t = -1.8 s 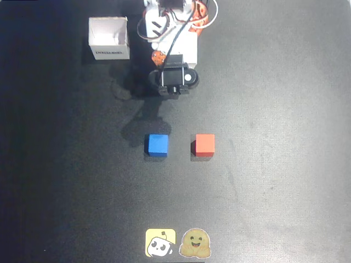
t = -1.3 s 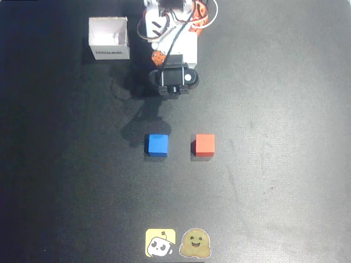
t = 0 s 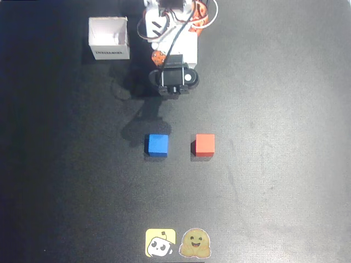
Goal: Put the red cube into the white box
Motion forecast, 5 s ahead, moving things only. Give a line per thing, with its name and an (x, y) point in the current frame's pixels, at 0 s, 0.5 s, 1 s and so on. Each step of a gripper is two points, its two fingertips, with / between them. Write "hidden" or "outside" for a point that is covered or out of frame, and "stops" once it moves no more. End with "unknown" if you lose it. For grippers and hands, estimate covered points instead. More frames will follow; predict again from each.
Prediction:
red cube: (205, 145) (205, 145) hidden hidden (205, 145) (205, 145) (205, 145) (206, 145) (195, 128) (168, 93) (141, 67)
orange and white gripper: (171, 95)/(177, 95) (173, 92)/(179, 92) (180, 105)/(187, 105) (191, 129)/(199, 128) (197, 144)/(207, 142) (189, 147)/(215, 145) (187, 150)/(217, 148) (192, 150)/(216, 148) (185, 132)/(204, 134) (157, 97)/(175, 102) (131, 72)/(144, 75)

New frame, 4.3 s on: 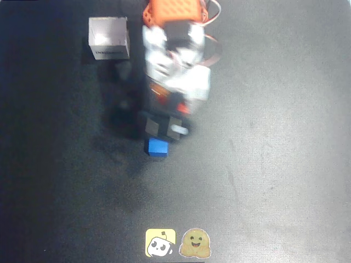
red cube: (179, 104) (152, 77) (125, 51) (108, 34) (106, 31) (109, 33) (116, 36) hidden (116, 36) stops
orange and white gripper: (168, 107)/(188, 112) (142, 82)/(157, 85) (116, 57)/(126, 58) (99, 41)/(107, 41) (97, 39)/(104, 38) (95, 41)/(101, 39) (105, 55)/(111, 57) (147, 84)/(154, 87) (179, 91)/(185, 91) (177, 95)/(183, 95) (173, 97)/(178, 97)

